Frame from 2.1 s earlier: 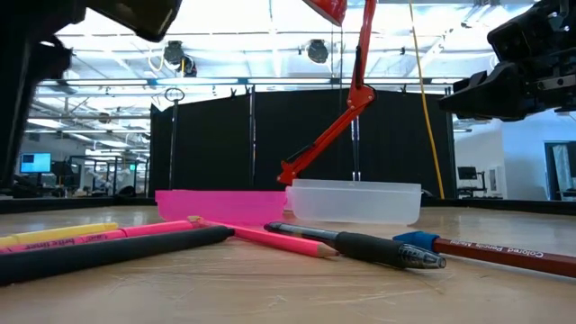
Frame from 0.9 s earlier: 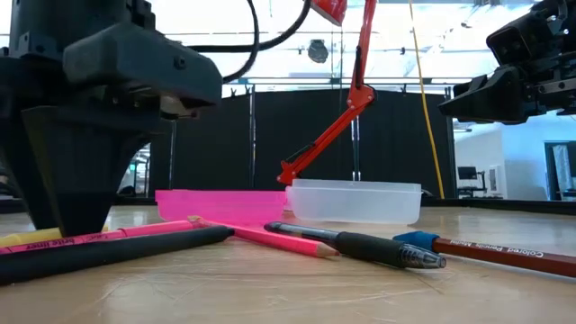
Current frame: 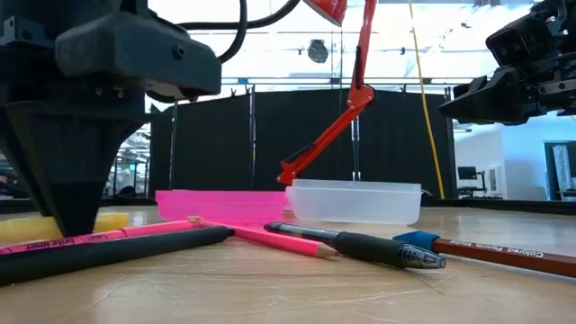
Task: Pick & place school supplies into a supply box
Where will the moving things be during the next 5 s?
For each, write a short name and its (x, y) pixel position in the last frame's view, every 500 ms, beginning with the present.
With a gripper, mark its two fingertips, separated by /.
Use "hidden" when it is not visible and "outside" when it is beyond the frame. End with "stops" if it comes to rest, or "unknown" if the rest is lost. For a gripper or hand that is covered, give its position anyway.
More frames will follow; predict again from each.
yellow highlighter: (54, 229) (64, 231) (72, 232) (72, 232) (71, 232) (66, 233) (74, 230) (81, 230) (84, 233) (86, 234) (106, 162)
robot's left gripper: (65, 232)/(72, 235) (156, 135)/(160, 135) (254, 94)/(256, 94) (91, 175)/(127, 169) (115, 229)/(150, 229) (99, 274)/(116, 278) (124, 261)/(130, 263) (154, 220)/(155, 220) (141, 223)/(149, 223) (122, 278)/(123, 278) (169, 167)/(169, 167)
robot's right gripper: (441, 117)/(441, 117) (441, 117)/(441, 117) (444, 129)/(444, 129) (445, 130)/(445, 130) (443, 123)/(443, 123) stops

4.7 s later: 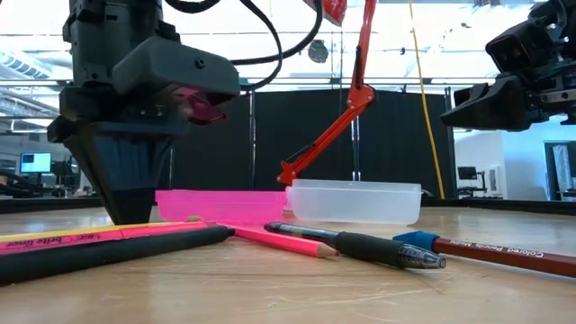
yellow highlighter: (86, 234) (119, 114) (333, 102) (346, 151) (357, 186) (355, 166) (354, 159) (349, 162) (342, 164) stops
robot's left gripper: (128, 259)/(129, 259) (197, 127)/(197, 127) (338, 101)/(338, 101) (351, 185)/(351, 185) (347, 187)/(361, 182) (340, 160)/(364, 150) (334, 161)/(358, 153) (337, 158)/(361, 151) (324, 161)/(347, 157) (321, 161)/(345, 157) (330, 155)/(353, 151)
robot's right gripper: (444, 126)/(444, 126) (443, 125)/(443, 125) (443, 123)/(443, 123) (444, 127)/(444, 127) (443, 125)/(443, 125) (443, 125)/(443, 125) (448, 84)/(448, 84) (390, 117)/(390, 117) (361, 137)/(361, 137) (357, 134)/(357, 134) (353, 141)/(353, 141)

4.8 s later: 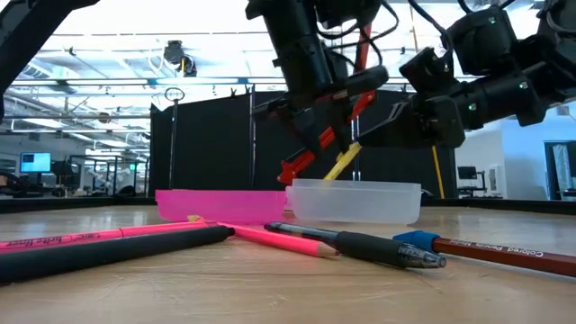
yellow highlighter: (341, 164) (344, 158) (340, 143) (327, 195) (321, 211) (320, 212) (320, 212) (320, 212) (327, 212) (338, 212) (349, 212)
clear supply box with pink lid: (289, 203) (289, 203) (289, 203) (289, 203) (289, 203) (289, 203) (289, 203) (289, 203) (293, 203) (300, 203) (304, 202)
robot's left gripper: (325, 158)/(348, 154) (330, 156)/(353, 152) (331, 156)/(354, 152) (346, 146)/(370, 141) (336, 153)/(359, 149) (318, 118)/(319, 118) (245, 71)/(245, 71) (234, 58)/(234, 58) (221, 107)/(221, 106) (213, 121)/(213, 121) (212, 124)/(212, 123)
robot's right gripper: (355, 147)/(355, 147) (353, 142)/(353, 142) (357, 156)/(357, 156) (361, 164)/(361, 164) (368, 166)/(368, 166) (392, 155)/(392, 155) (392, 161)/(392, 161) (391, 134)/(391, 134) (378, 193)/(371, 190) (379, 215)/(358, 208) (383, 230)/(372, 227)

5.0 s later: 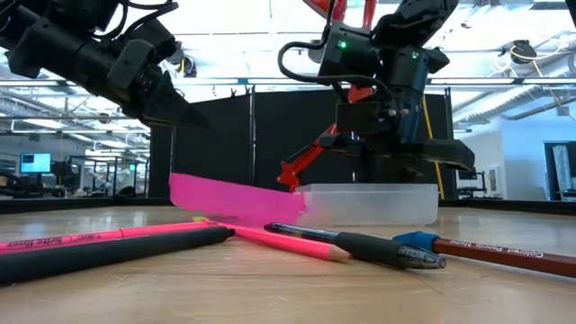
yellow highlighter: (349, 212) (367, 206) (371, 183) (361, 175) (353, 191) hidden hidden hidden hidden hidden hidden
clear supply box with pink lid: (304, 202) (316, 202) (321, 202) stops
robot's left gripper: (212, 124)/(212, 123) (212, 124)/(212, 123) (212, 123)/(212, 123) (212, 124)/(212, 123) (211, 125)/(211, 125) (211, 143)/(212, 142) (216, 135)/(216, 135) (217, 134)/(217, 133) (232, 95)/(233, 94) (212, 99)/(213, 98) (165, 5)/(164, 4)
robot's right gripper: (383, 230)/(372, 227) (385, 220)/(381, 219) (370, 181)/(366, 180) (353, 170)/(350, 168) (338, 202)/(335, 200) (340, 209)/(337, 207) (348, 214)/(331, 207) (353, 114)/(343, 109) (414, 89)/(414, 89) (436, 125)/(436, 125) (429, 101)/(429, 101)

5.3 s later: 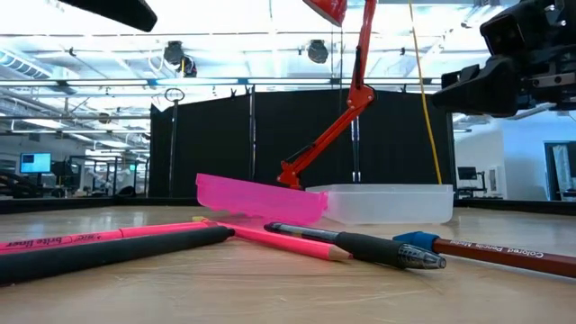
matte black pen: (104, 252) (104, 252) (104, 252) (104, 252) (104, 252) (104, 252) (104, 252) (131, 258) (137, 259) stops
robot's left gripper: (161, 16)/(160, 15) (172, 9)/outside (171, 26)/outside (113, 158)/(101, 148) (126, 179)/(124, 173) (116, 234)/(114, 248) (111, 242)/(112, 252) (118, 244)/(119, 248) (134, 199)/(134, 199) (149, 207)/(148, 209) (150, 239)/(150, 249)
robot's right gripper: (429, 99)/(428, 99) (428, 97)/(428, 97) (426, 89)/(426, 89) (424, 75)/(424, 75) (424, 79)/(424, 79) stops

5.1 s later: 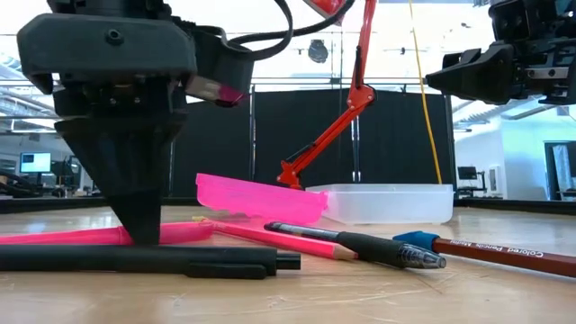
pink highlighter: (95, 238) (108, 214) (121, 191) (113, 232) (113, 232) (113, 232) (113, 232) (113, 232) (129, 221) (208, 167) (287, 113)
robot's left gripper: (149, 250)/(149, 261) (159, 241)/(160, 243) (194, 184)/(195, 183) (224, 122)/(224, 122) (194, 53)/(194, 53) (186, 124)/(187, 122) (181, 143)/(182, 142) stops
robot's right gripper: (425, 80)/(425, 80) (425, 80)/(425, 80) (425, 79)/(425, 79) (425, 80)/(425, 80) (417, 78)/(417, 78) (333, 119)/(315, 120) (223, 113)/(204, 112) (172, 181)/(164, 174) (187, 247)/(177, 234) (223, 179)/(219, 177) (308, 57)/(304, 54)

